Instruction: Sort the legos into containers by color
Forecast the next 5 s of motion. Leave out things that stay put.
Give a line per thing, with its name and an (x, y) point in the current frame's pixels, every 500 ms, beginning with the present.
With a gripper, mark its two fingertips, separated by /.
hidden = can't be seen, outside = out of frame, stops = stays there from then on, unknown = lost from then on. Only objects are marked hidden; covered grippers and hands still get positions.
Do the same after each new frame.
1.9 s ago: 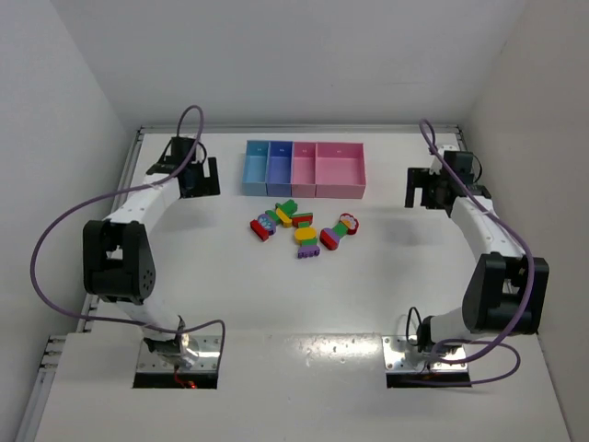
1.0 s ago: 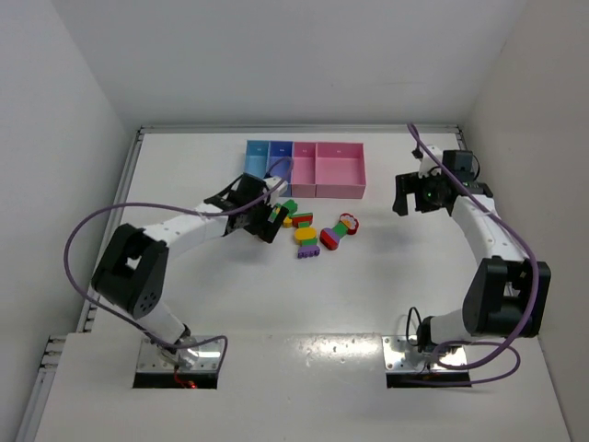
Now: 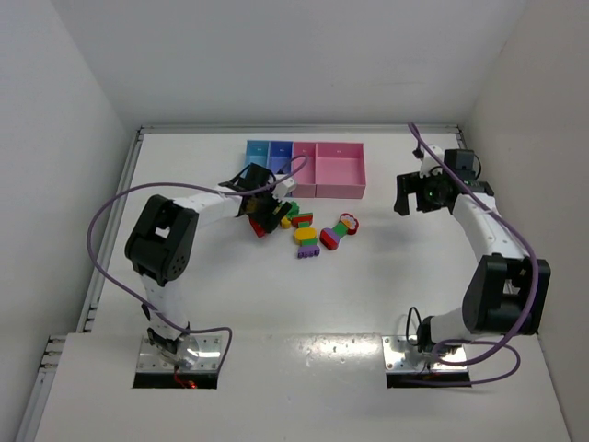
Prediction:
long yellow brick: (283, 219) (286, 220) (289, 221) (297, 222) (305, 221) (306, 218) (315, 217) (323, 224) (322, 228) (314, 223) (308, 221)
green rectangular brick: (294, 207) (298, 209) (303, 210) (311, 212) (319, 213) (321, 206) (330, 207) (339, 215) (337, 217) (328, 210) (322, 207)
small green brick: (290, 211) (294, 212) (298, 213) (307, 213) (314, 214) (316, 208) (325, 208) (334, 217) (333, 219) (324, 213) (317, 209)
flat green plate: (287, 213) (291, 214) (295, 214) (302, 215) (309, 214) (311, 209) (320, 210) (328, 217) (327, 220) (318, 215) (312, 212)
red, purple and green lego stack: (264, 224) (267, 225) (270, 227) hidden hidden hidden hidden (279, 243) stops
red, green, yellow and purple lego stack: (306, 236) (308, 240) (310, 245) stops
robot's left gripper: (259, 212)/(275, 227) (261, 217)/(274, 230) (264, 211)/(277, 226) (277, 212)/(289, 229) (283, 213)/(295, 230) (285, 205)/(298, 222) (280, 214)/(293, 231) (276, 229)/(292, 247) (289, 201)/(301, 213) (301, 222)/(302, 225) (304, 215)/(304, 219)
robot's right gripper: (395, 208)/(425, 202) (394, 209)/(422, 202) (364, 211)/(386, 208) (334, 195)/(345, 201) (319, 202)/(324, 210) (320, 207)/(321, 210) (326, 213)/(327, 216) (337, 215)/(338, 218) (338, 222)/(339, 223) (328, 210)/(328, 211) (320, 212)/(320, 212)

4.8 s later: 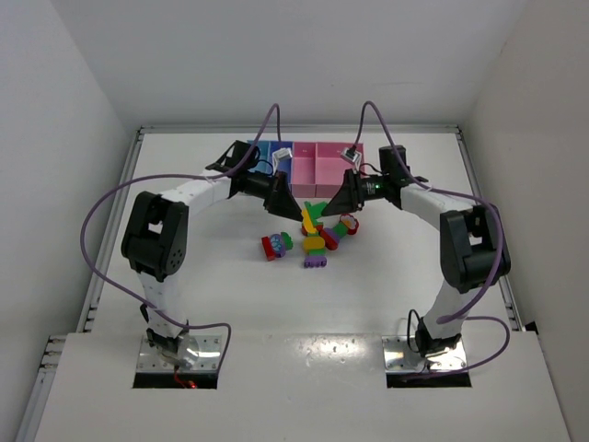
long yellow brick: (308, 221) (308, 220) (303, 225) (283, 208) (272, 198) (278, 203) (289, 205) (296, 206) (298, 205) (297, 206) (279, 181)
green rectangular brick: (322, 208) (321, 205) (329, 196) (340, 173) hidden (324, 183) hidden hidden hidden (324, 183) (324, 183)
small green brick: (318, 210) (316, 207) (310, 212) (288, 195) (276, 185) (283, 189) (295, 191) (301, 191) (304, 188) (321, 177) (331, 173)
flat green plate: (312, 213) (311, 211) (305, 216) (283, 199) (272, 188) (278, 192) (289, 195) (296, 195) (299, 192) (315, 180) (326, 175)
robot's left gripper: (303, 215)/(304, 219) (305, 216)/(305, 217) (300, 222)/(300, 223) (276, 207)/(281, 212) (259, 193)/(267, 198) (268, 197)/(275, 202) (287, 198)/(290, 203) (291, 199)/(293, 204) (291, 198)/(294, 203) (290, 204)/(293, 208) (263, 176)/(272, 179)
robot's right gripper: (321, 213)/(321, 213) (319, 208)/(319, 209) (325, 200)/(325, 201) (337, 189)/(341, 189) (339, 158)/(346, 155) (324, 171)/(337, 165) (306, 193)/(303, 187) (303, 192)/(301, 188) (301, 190)/(300, 188) (323, 174)/(323, 172) (328, 173)/(327, 172)

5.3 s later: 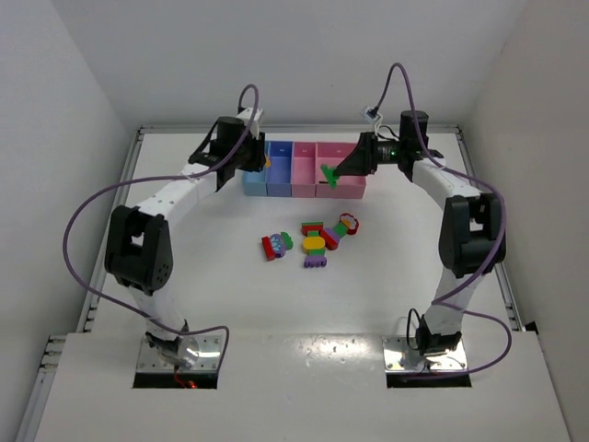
long yellow brick: (265, 161) (260, 176) (260, 177) (260, 177) (260, 177) (260, 177) hidden (260, 177) hidden hidden hidden
small green brick: (334, 173) (340, 171) (335, 174) (319, 183) (318, 184) (325, 174) (343, 154) (337, 181) stops
flat green plate: (329, 176) (335, 174) (330, 178) (314, 187) (312, 187) (311, 188) (307, 187) (332, 149) (330, 168) (329, 174) (329, 174)
robot's left gripper: (255, 157)/(265, 159) (246, 160)/(263, 164) (283, 155)/(296, 163) (307, 182)/(310, 191) (310, 183)/(311, 187) (309, 185)/(311, 190) (301, 177)/(307, 182) (328, 141)/(335, 145) (323, 149)/(340, 156) (293, 143)/(310, 156) (262, 169)/(276, 180)
robot's right gripper: (334, 172)/(333, 171) (340, 170)/(340, 169) (335, 173)/(335, 172) (319, 182)/(318, 181) (316, 182)/(315, 180) (321, 176)/(320, 175) (340, 152)/(344, 150) (343, 168)/(362, 160) (352, 158)/(372, 147) (358, 222)/(362, 207) (342, 241)/(336, 227)

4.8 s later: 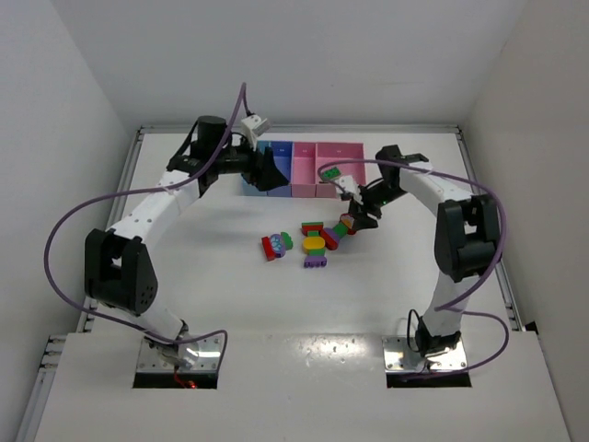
rounded red brick: (328, 240) (328, 240) (329, 242) (328, 242) (314, 226) (301, 210) (294, 202) (291, 197) (287, 193) (284, 199) (287, 201)
curved purple brick: (332, 235) (332, 235) (334, 237) (334, 237) (321, 223) (308, 208) (301, 201) (298, 197) (295, 193) (291, 200) (294, 201)
green square brick: (341, 229) (341, 229) hidden hidden hidden hidden hidden hidden (340, 188) (337, 179) hidden
red flower piece: (349, 223) hidden hidden (353, 231) (341, 221) (329, 212) (330, 206) (336, 202) (343, 198) (345, 189) (357, 216)
robot's left gripper: (274, 167)/(288, 180) (258, 167)/(273, 179) (259, 169)/(273, 180) (260, 184)/(272, 192) (274, 196)/(282, 201) (288, 197)/(296, 201) (292, 201)/(296, 203) (279, 201)/(283, 202) (281, 185)/(285, 186) (278, 210)/(284, 213) (283, 199)/(289, 202)
robot's right gripper: (352, 230)/(348, 215) (340, 242)/(334, 229) (341, 241)/(334, 229) (342, 243)/(337, 235) (324, 212)/(323, 202) (310, 211)/(310, 201) (307, 207)/(307, 196) (327, 204)/(328, 194) (335, 193)/(340, 185) (333, 170)/(337, 170) (340, 208)/(344, 204)

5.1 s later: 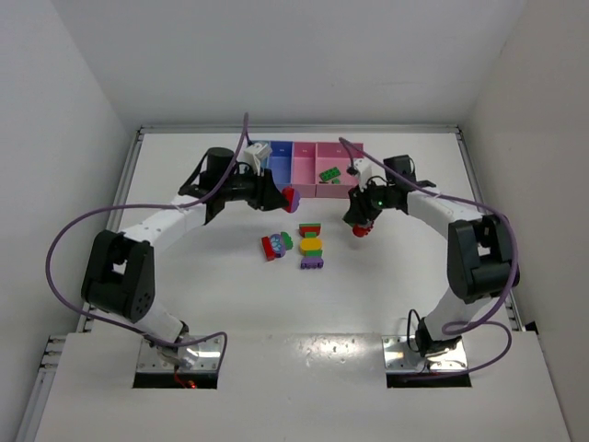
rounded red brick: (288, 200) (288, 197) (287, 190) (290, 192) (293, 192) (287, 175) (310, 151) (307, 162) (304, 173) stops
curved purple brick: (295, 200) (296, 197) (295, 190) (299, 192) (304, 195) (333, 189) (355, 175) (323, 168) (291, 161) (279, 168) (283, 176)
robot's left gripper: (283, 199)/(289, 202) (282, 199)/(288, 202) (284, 189)/(286, 191) (288, 192)/(290, 194) (292, 194)/(293, 196) (281, 176)/(285, 177) (302, 153)/(311, 155) (290, 162)/(311, 166) (235, 113)/(263, 108) (198, 157)/(226, 152) (227, 157)/(254, 160)
robot's right gripper: (346, 218)/(351, 213) (345, 229)/(356, 212) (320, 198)/(323, 187) (307, 196)/(304, 191) (299, 192)/(298, 190) (337, 185)/(336, 183) (359, 173)/(363, 171) (359, 173)/(364, 170) (303, 152)/(308, 149) (275, 163)/(281, 160) (277, 164)/(291, 155)

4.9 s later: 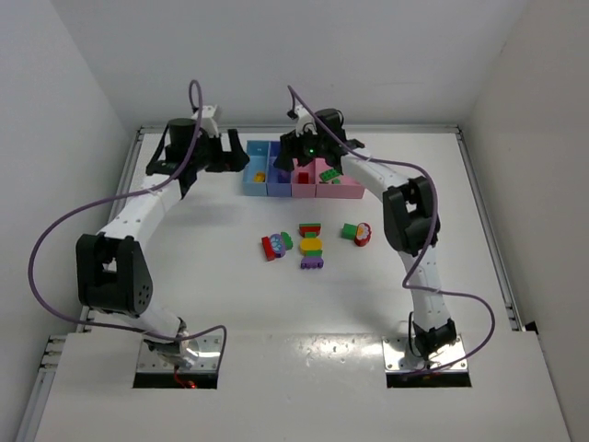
green square brick: (350, 231) (350, 231) (350, 231) (352, 233) (338, 233) (324, 225) (320, 205) (319, 201) (316, 198) (270, 184) (255, 174)
red flower piece: (363, 234) (363, 234) (363, 234) (364, 235) (349, 232) (334, 222) (330, 199) (329, 195) (329, 188) (312, 159) (306, 165)
robot's left gripper: (221, 157)/(249, 158) (320, 190)/(327, 211) (342, 218)/(342, 236) (349, 230)/(347, 249) (352, 234)/(351, 242) (322, 208)/(325, 218) (319, 200)/(324, 210) (316, 200)/(321, 210) (314, 195)/(319, 205) (264, 184)/(272, 191) (249, 175)/(257, 180)
robot's right gripper: (275, 164)/(289, 155) (397, 152)/(418, 146) (426, 199)/(450, 198) (434, 209)/(458, 208) (428, 211)/(451, 209) (372, 210)/(380, 215) (335, 191)/(337, 193) (326, 197)/(330, 199) (326, 193)/(327, 195) (322, 159)/(327, 158) (305, 174)/(311, 172)

